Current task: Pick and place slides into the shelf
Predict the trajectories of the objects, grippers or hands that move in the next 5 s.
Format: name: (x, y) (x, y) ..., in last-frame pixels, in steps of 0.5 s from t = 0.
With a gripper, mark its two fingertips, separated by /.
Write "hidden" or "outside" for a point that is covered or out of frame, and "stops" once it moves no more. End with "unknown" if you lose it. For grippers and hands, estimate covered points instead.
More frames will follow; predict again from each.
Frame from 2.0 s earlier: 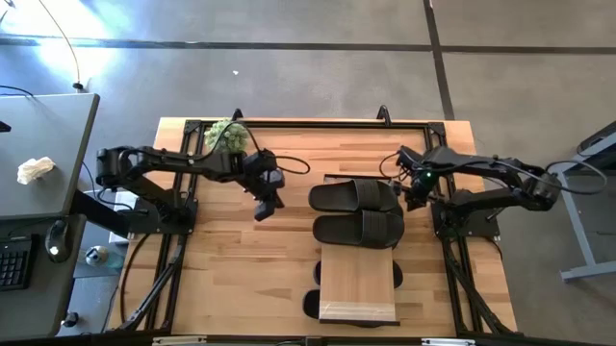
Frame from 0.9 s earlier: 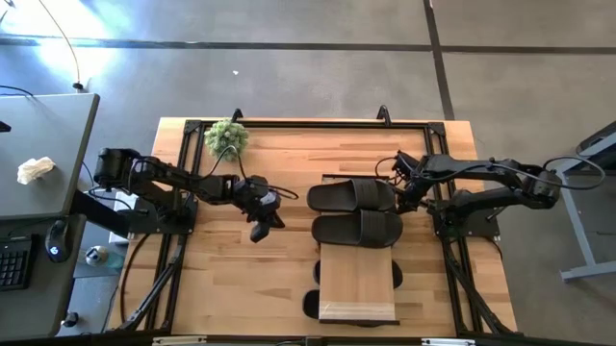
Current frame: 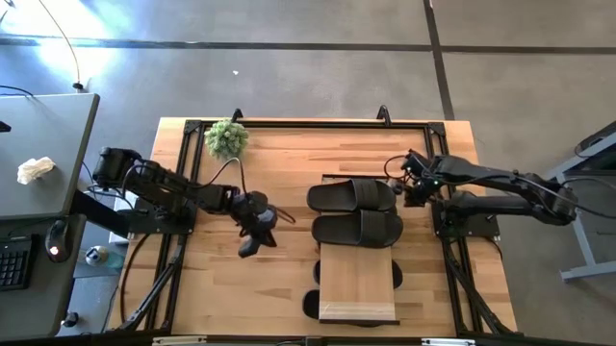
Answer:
robot's left gripper: (276, 247)/(276, 247) (276, 249)/(276, 249) (277, 247)/(277, 247) (278, 268)/(278, 268) (290, 291)/(290, 291) (304, 308)/(304, 308) (311, 311)/(311, 311) (311, 302)/(311, 302) (296, 271)/(296, 271) (277, 194)/(277, 194) (219, 146)/(219, 146)
robot's right gripper: (403, 207)/(403, 207) (407, 178)/(407, 178) (408, 124)/(408, 124) (412, 167)/(412, 167) (398, 192)/(398, 192) (395, 215)/(395, 215) (398, 224)/(398, 224) (399, 225)/(399, 225) (397, 219)/(397, 219) (421, 180)/(421, 180) (466, 168)/(466, 168)

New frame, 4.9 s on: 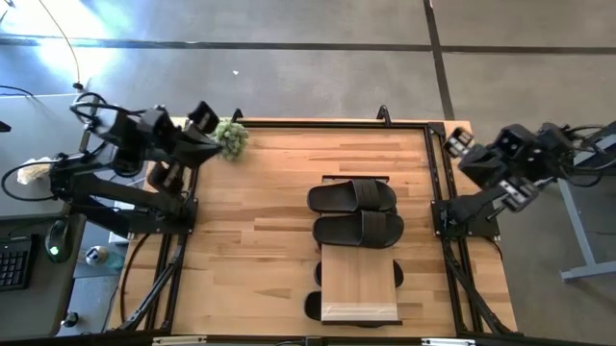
robot's left gripper: (227, 150)/(227, 150) (206, 139)/(206, 139) (202, 147)/(202, 147) (200, 153)/(200, 153) (212, 161)/(212, 161) (226, 171)/(226, 171) (233, 176)/(233, 176) (241, 181)/(241, 181) (249, 191)/(249, 191) stops
robot's right gripper: (456, 170)/(456, 170) (483, 162)/(483, 162) (485, 157)/(485, 157) (472, 167)/(472, 167) (458, 177)/(458, 177) (444, 183)/(444, 183) (435, 193)/(435, 193) (411, 204)/(411, 204) (392, 202)/(392, 202) stops

